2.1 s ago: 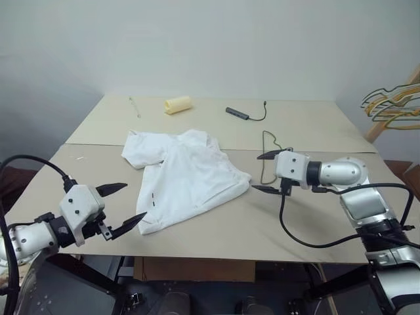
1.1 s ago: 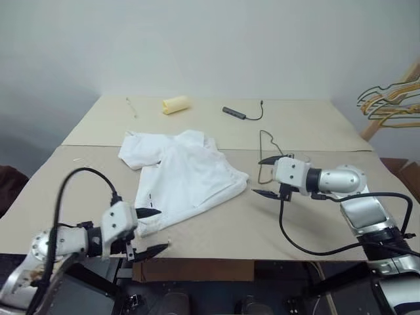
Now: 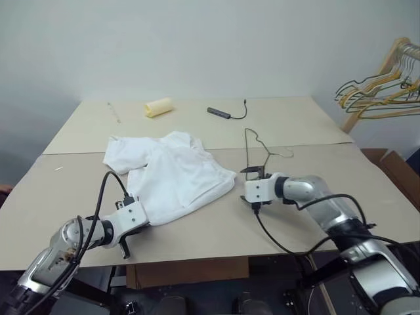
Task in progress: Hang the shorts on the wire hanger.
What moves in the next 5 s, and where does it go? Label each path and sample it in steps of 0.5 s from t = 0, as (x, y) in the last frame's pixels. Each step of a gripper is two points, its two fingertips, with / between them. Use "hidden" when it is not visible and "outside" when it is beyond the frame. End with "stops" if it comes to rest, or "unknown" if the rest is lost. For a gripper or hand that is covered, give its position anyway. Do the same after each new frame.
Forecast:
white shorts: (169, 175) (165, 173) (164, 177) (164, 182) (164, 187) (162, 197) (178, 203) stops
green wire hanger: (259, 154) (257, 153) (255, 153) (253, 153) (250, 153) (251, 153) (251, 153) (249, 151) (250, 151) (257, 151) (254, 151)
left gripper: (147, 218)/(150, 224) (138, 214)/(140, 217) (128, 223)/(130, 227) (120, 234)/(122, 238) (112, 244)/(114, 249) (105, 261)/(107, 267) (109, 242)/(97, 258) (133, 199)/(137, 233) (143, 200)/(146, 233) (144, 201)/(146, 234) (149, 199)/(151, 232)
right gripper: (240, 171)/(240, 196) (222, 173)/(225, 188) (226, 181)/(227, 186) (227, 188)/(229, 192) (229, 196)/(231, 199) (237, 208)/(239, 211) (247, 201)/(255, 232) (248, 159)/(234, 169) (246, 167)/(239, 178) (268, 174)/(263, 182) (262, 171)/(253, 178)

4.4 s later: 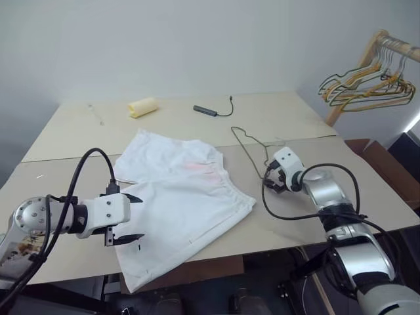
white shorts: (178, 203) (176, 204) (174, 205) (174, 205) (173, 206) (172, 206) stops
green wire hanger: (258, 152) (255, 151) (252, 150) (247, 151) (232, 140) (209, 120) (187, 114) (185, 118) (180, 109) (171, 96) (172, 97)
left gripper: (143, 201)/(145, 234) (148, 200)/(150, 232) (153, 198)/(156, 231) (154, 196)/(157, 230) (157, 166)/(163, 187) (161, 122)/(168, 125) (161, 110)/(166, 109) (160, 111)/(164, 110) (155, 105)/(159, 105) (142, 96)/(146, 98) (137, 96)/(141, 98)
right gripper: (269, 175)/(264, 182) (263, 171)/(255, 179) (257, 168)/(245, 175) (252, 172)/(247, 175) (245, 170)/(242, 173) (234, 166)/(233, 168) (224, 166)/(223, 168) (223, 168)/(220, 172) (234, 165)/(229, 177) (239, 168)/(236, 187) (218, 179)/(217, 191)

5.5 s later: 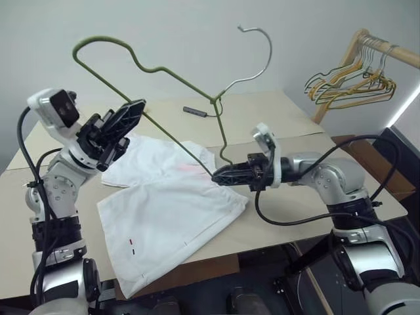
white shorts: (168, 207) (169, 207) (170, 207) (169, 207) (169, 207) (168, 208) (166, 208) (167, 207) (167, 206) (167, 203) (166, 196)
green wire hanger: (175, 102) (178, 105) (227, 119) (250, 164) (254, 176) (244, 172) (236, 178) (228, 176) (223, 172) (216, 160) (209, 143)
left gripper: (143, 100)/(146, 102) (150, 105)/(154, 109) (154, 161)/(168, 178) (161, 186)/(173, 207) (161, 188)/(172, 210) (160, 189)/(172, 210) (159, 190)/(171, 212) (161, 190)/(174, 212) (164, 190)/(176, 212) (165, 191)/(177, 213) (162, 185)/(174, 208)
right gripper: (212, 175)/(211, 179) (210, 176)/(209, 178) (242, 169)/(241, 171) (264, 196)/(263, 199) (270, 207)/(269, 210) (264, 206)/(263, 208) (263, 211)/(263, 213) (255, 207)/(255, 210) (249, 202)/(249, 205) (239, 193)/(239, 195) (234, 178)/(234, 180)

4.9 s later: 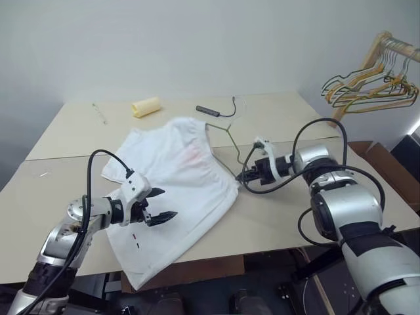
white shorts: (169, 195) (156, 203) (142, 211) (141, 214) (141, 215) (140, 216) (138, 218) (137, 214) (138, 214) (163, 209) (177, 206)
green wire hanger: (214, 141) (190, 151) (165, 161) (164, 165) (165, 164) (163, 163) (159, 161) (159, 146) (160, 144) (163, 151) (165, 153)
left gripper: (165, 191)/(178, 213) (150, 162)/(158, 189) (135, 133)/(138, 165) (137, 147)/(138, 171) (138, 157)/(141, 170) (138, 164)/(142, 168) (135, 164)/(139, 167) (134, 152)/(137, 155) (135, 151)/(138, 154) (135, 159)/(138, 163) (136, 162)/(140, 165)
right gripper: (236, 177)/(236, 179) (223, 181)/(223, 184) (210, 186)/(209, 189) (210, 181)/(208, 187) (210, 173)/(206, 182) (215, 157)/(209, 175) (254, 154)/(240, 171) (221, 179)/(210, 192) (209, 183)/(201, 189) (227, 172)/(226, 174) (243, 162)/(241, 164)

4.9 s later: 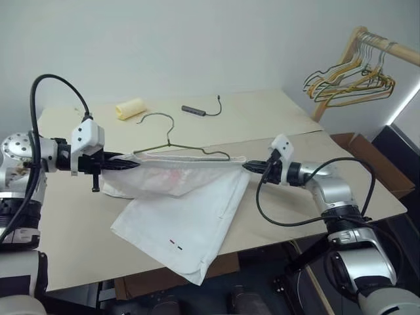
white shorts: (177, 206) (178, 205) (182, 201) (182, 200) (183, 201) (184, 202) (185, 202) (190, 201) (221, 189) (284, 182) (348, 171)
green wire hanger: (165, 152) (167, 158) (174, 156) (174, 156) (176, 156) (176, 157) (176, 158) (188, 153) (237, 137) (322, 129) (393, 117)
left gripper: (136, 161)/(140, 165) (134, 165)/(138, 168) (141, 161)/(145, 165) (142, 160)/(146, 164) (144, 162)/(148, 165) (145, 163)/(149, 167) (145, 162)/(149, 165) (135, 133)/(146, 151) (139, 110)/(155, 136) (156, 113)/(169, 139) (164, 120)/(177, 147)
right gripper: (243, 163)/(241, 165) (241, 158)/(240, 160) (224, 146)/(222, 149) (216, 144)/(213, 152) (215, 147)/(212, 161) (218, 155)/(213, 168) (219, 164)/(214, 170) (229, 166)/(227, 169) (270, 162)/(268, 164) (336, 151)/(333, 155) (395, 133)/(392, 137)

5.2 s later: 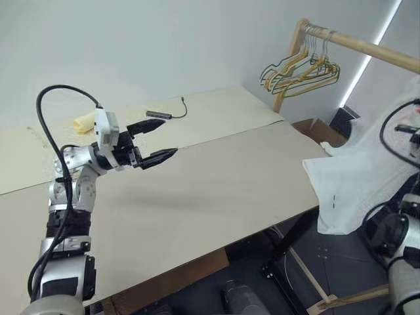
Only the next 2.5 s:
white shorts: (371, 164) (381, 169) (381, 169) (383, 170) (385, 170) (387, 174)
left gripper: (165, 121)/(178, 149) (164, 118)/(174, 150) (164, 118)/(175, 150) (153, 119)/(164, 151) (142, 121)/(154, 152) (135, 133)/(147, 162)
right gripper: (415, 125)/(411, 128) outside outside outside (315, 89)/(289, 105) (292, 105)/(266, 121)

